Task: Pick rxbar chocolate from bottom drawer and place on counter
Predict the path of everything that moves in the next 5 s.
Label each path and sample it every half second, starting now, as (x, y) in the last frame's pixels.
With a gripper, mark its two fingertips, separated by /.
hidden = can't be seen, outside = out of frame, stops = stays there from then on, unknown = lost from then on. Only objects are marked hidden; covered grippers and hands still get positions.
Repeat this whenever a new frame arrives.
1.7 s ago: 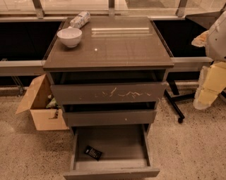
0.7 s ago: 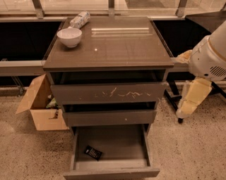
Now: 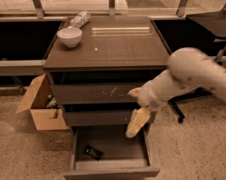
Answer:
robot gripper with yellow fingers: (129, 135)/(129, 93) (110, 129)/(108, 97) (103, 127)/(101, 99) (103, 128)/(100, 99) (102, 128)/(100, 98) (103, 131)/(100, 98) (102, 137)/(98, 103) (102, 142)/(97, 109) (101, 144)/(96, 110) (99, 148)/(94, 117) (94, 154)/(91, 124)

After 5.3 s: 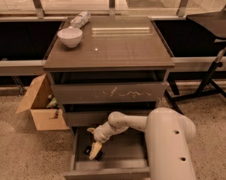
robot gripper with yellow fingers: (91, 158)/(88, 130) (89, 161)/(87, 134) (87, 164)/(87, 137) (86, 167)/(88, 141) (87, 170)/(91, 143) (88, 171)/(93, 144) (89, 171)/(94, 144) (89, 171)/(93, 147) (89, 170)/(93, 146) (89, 169)/(94, 144) (91, 169)/(96, 142)

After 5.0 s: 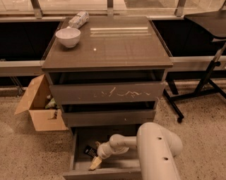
robot gripper with yellow fingers: (91, 169)/(96, 142) (95, 165)/(100, 139) (97, 162)/(103, 137) (95, 161)/(101, 136) (92, 160)/(98, 135) (91, 161)/(97, 136) (89, 162)/(96, 137) (89, 159)/(96, 138) (89, 155)/(95, 139) (88, 152)/(92, 141) (87, 152)/(88, 144)

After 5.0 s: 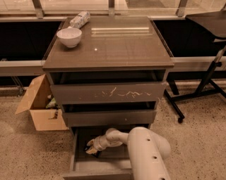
black rxbar chocolate bar: (93, 150) (93, 147) (94, 145) (94, 144) (94, 140) (92, 139) (91, 139) (87, 135) (81, 127) (78, 121) (77, 109)
robot gripper with yellow fingers: (87, 152)/(88, 144) (87, 150)/(87, 142) (89, 148)/(88, 140) (89, 147)/(88, 139) (88, 143)/(87, 135) (86, 143)/(84, 134) (85, 145)/(83, 136) (81, 141)/(78, 131) (75, 134)/(71, 124) (72, 129)/(68, 119) (70, 117)/(66, 106)

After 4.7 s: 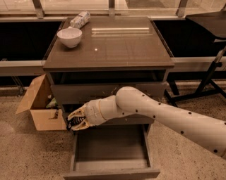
black rxbar chocolate bar: (78, 122) (76, 103) (75, 86) (78, 70) (89, 51) (104, 33) (107, 26) (108, 20) (113, 12) (119, 13) (121, 20)
robot gripper with yellow fingers: (72, 129)/(68, 119) (69, 111)/(64, 100) (68, 94)/(63, 83) (72, 78)/(66, 66) (86, 59)/(78, 47) (97, 40)/(94, 28) (100, 31)/(98, 22) (101, 26)/(100, 18) (107, 18)/(106, 12) (113, 16)/(113, 12) (116, 17)/(117, 13)

